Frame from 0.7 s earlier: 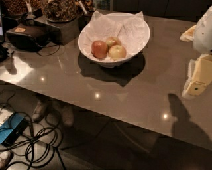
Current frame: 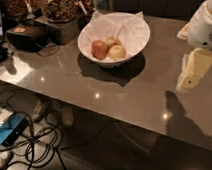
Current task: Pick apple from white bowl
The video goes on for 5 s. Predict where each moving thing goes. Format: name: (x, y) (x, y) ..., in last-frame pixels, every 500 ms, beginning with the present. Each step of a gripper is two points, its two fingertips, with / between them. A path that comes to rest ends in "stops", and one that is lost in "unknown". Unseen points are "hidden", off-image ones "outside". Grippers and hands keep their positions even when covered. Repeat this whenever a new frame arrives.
robot gripper: (182, 90)/(184, 70) (165, 79)/(167, 60) (149, 68)/(150, 50) (139, 58)/(141, 40) (134, 51)/(136, 35) (129, 50)/(131, 34) (125, 48)/(127, 33) (121, 48)/(123, 34) (119, 49)/(121, 36) (118, 51)/(120, 38) (117, 54)/(119, 41)

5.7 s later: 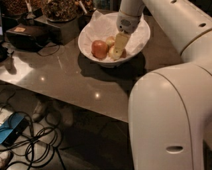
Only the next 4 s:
yellow-red apple: (117, 53) (117, 53) (117, 53) (117, 53) (117, 53) (117, 53) (117, 52) (117, 50) (115, 48)
robot gripper: (116, 58)/(118, 44) (115, 59)/(117, 46) (115, 60)/(117, 47) (116, 60)/(118, 49) (116, 60)/(118, 50) (116, 60)/(118, 50) (116, 60)/(118, 49) (117, 59)/(118, 47) (115, 58)/(116, 45)

